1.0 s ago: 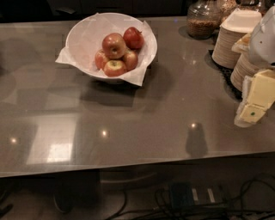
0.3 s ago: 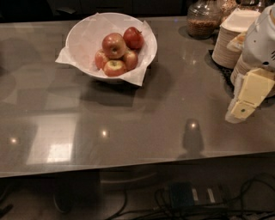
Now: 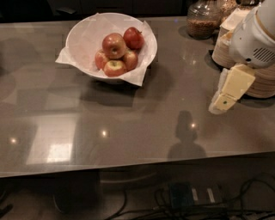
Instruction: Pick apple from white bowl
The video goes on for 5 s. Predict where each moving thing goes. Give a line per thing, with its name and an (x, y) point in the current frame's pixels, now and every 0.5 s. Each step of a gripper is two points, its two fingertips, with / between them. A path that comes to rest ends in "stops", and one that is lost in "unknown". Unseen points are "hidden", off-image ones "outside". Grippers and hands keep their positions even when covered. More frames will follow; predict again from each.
robot gripper with cream fingers: (214, 111)/(220, 41) (186, 92)/(197, 31) (161, 76)/(175, 21) (144, 67)/(157, 15) (128, 58)/(139, 9) (118, 57)/(126, 7) (116, 59)/(125, 9) (111, 61)/(119, 20) (107, 63)/(114, 31) (106, 63)/(111, 34) (105, 58)/(109, 36)

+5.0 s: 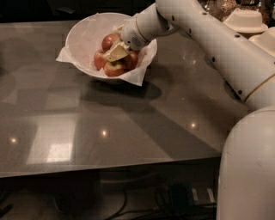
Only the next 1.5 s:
red apple: (113, 46) (111, 44) (114, 38) (118, 28)
robot gripper with cream fingers: (105, 58)/(109, 36) (103, 56)/(108, 34) (106, 51)/(110, 27) (112, 44)/(114, 17)

